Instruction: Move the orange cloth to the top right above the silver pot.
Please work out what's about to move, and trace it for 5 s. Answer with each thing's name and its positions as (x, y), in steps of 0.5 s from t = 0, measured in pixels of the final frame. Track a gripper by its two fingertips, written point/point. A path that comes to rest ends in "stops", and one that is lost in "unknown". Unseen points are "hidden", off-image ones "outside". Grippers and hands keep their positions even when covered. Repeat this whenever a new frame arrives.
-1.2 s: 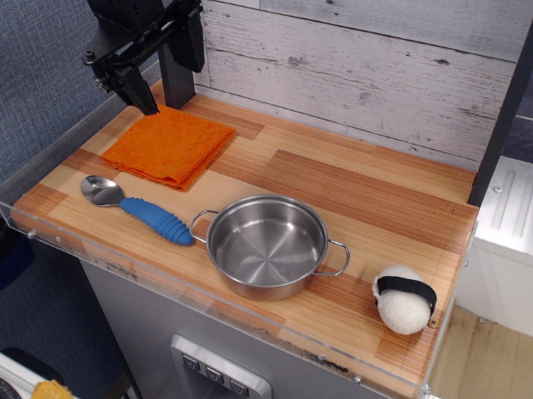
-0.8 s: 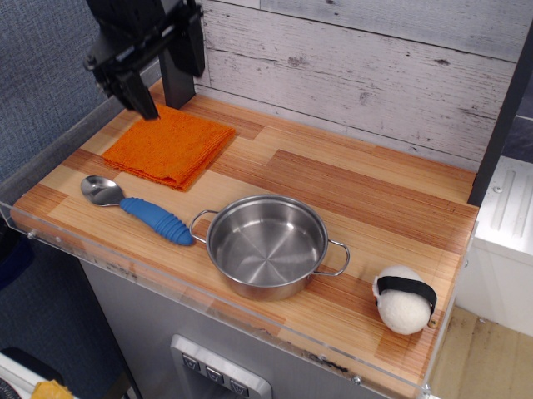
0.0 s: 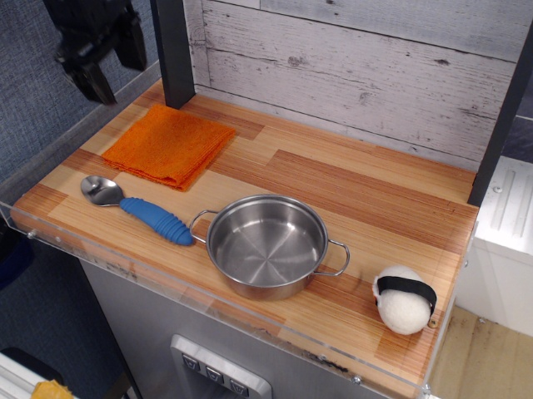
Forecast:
orange cloth: (169, 145) (169, 145) (169, 144) (168, 143) (174, 145) (234, 159) (306, 174) (345, 185) (370, 194) (373, 199) (373, 199)
black robot gripper: (107, 102)/(137, 68) (129, 135)/(158, 104) (138, 158)/(166, 129) (139, 159)/(166, 130) (147, 162)/(171, 131) (206, 175)/(229, 145) (274, 186)/(300, 155) (311, 198)/(339, 167) (334, 206)/(365, 176) (337, 197)/(370, 167) (331, 135)/(367, 102)

